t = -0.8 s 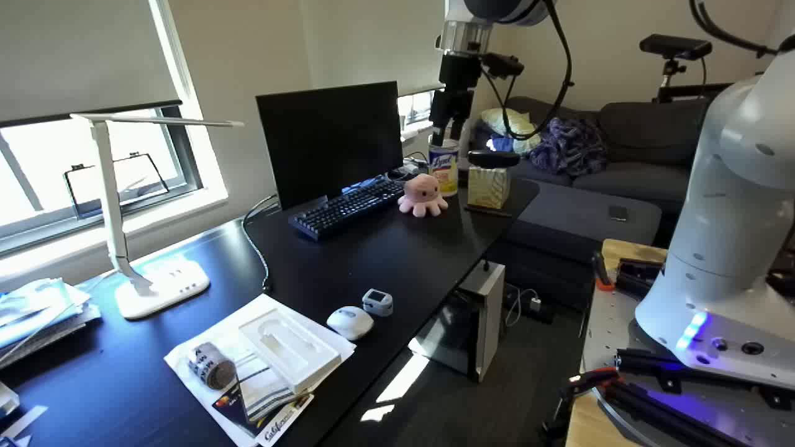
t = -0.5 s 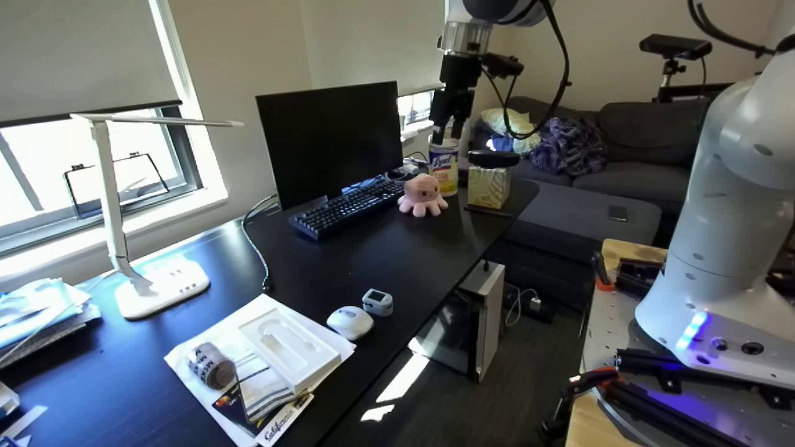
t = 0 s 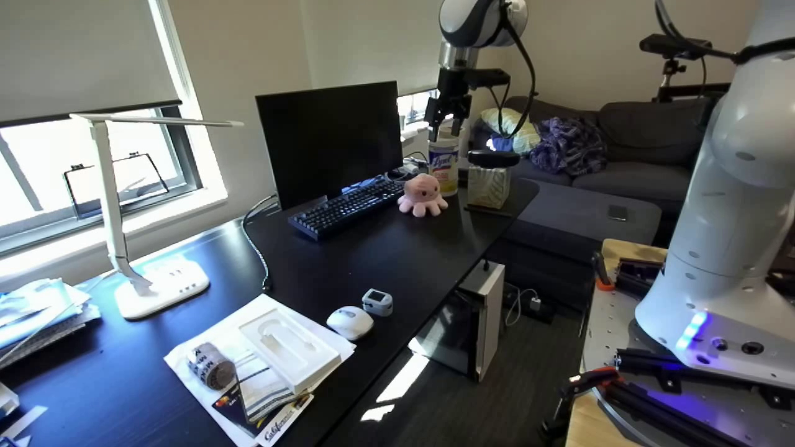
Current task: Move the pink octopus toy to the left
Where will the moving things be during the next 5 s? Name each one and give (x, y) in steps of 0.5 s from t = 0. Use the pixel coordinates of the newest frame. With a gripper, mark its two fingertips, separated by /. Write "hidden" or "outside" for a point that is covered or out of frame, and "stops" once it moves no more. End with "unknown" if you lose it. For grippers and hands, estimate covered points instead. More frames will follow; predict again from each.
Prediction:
pink octopus plush toy: (422, 195) (422, 195) (422, 195) (422, 195) (422, 196) (422, 197) (420, 195) (411, 194) (405, 202) (410, 219) (414, 238)
gripper: (454, 136)/(433, 141) (452, 155)/(430, 161) (448, 160)/(427, 166) (440, 170)/(423, 181) (427, 179)/(414, 189) (427, 188)/(419, 193) (424, 183)/(422, 184) (414, 182)/(413, 183) (404, 175)/(404, 176) (411, 212)/(410, 213) (418, 234)/(418, 235)

